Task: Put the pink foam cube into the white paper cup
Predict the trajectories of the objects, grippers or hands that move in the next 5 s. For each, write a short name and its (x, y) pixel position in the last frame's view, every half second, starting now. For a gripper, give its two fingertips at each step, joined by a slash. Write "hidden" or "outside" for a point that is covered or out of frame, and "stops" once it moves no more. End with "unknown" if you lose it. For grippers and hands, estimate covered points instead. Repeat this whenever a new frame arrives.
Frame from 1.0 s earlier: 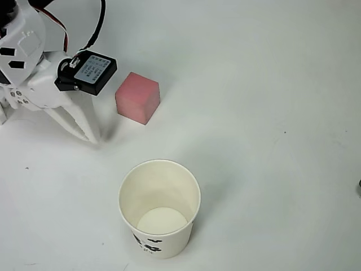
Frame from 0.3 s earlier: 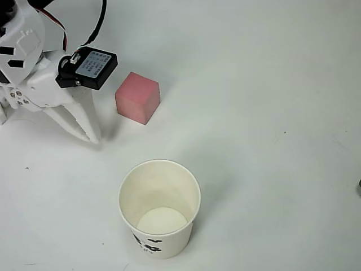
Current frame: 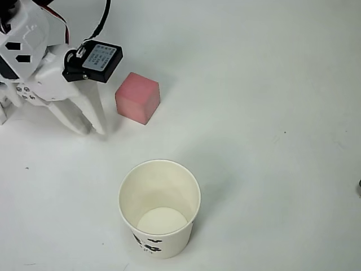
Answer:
pink foam cube: (138, 98) (138, 98) (138, 98) (138, 98) (138, 98) (142, 100) (156, 101) (157, 96) (144, 107) (142, 134) (142, 159)
gripper: (99, 134)/(85, 132) (93, 92)/(68, 85) (117, 75)/(77, 59) (156, 85)/(111, 76) (165, 98)/(121, 86) (166, 108)/(128, 95) (168, 111)/(148, 104) (173, 101)/(150, 94) (162, 109)/(137, 102) (163, 136)/(136, 128) (165, 162)/(137, 154)

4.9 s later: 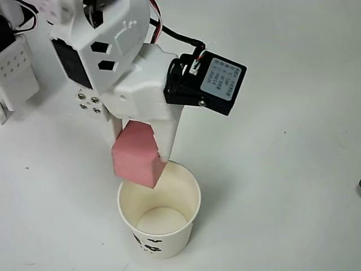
pink foam cube: (140, 153) (144, 176) (157, 205) (161, 213) stops
gripper: (163, 156)/(135, 148) (167, 179)/(139, 170) (178, 191)/(143, 182) (183, 178)/(119, 165) (171, 152)/(156, 148) (140, 71)/(140, 71) (122, 86)/(122, 86) (114, 95)/(114, 95) (139, 110)/(139, 110) (143, 125)/(143, 125) (108, 133)/(108, 133)

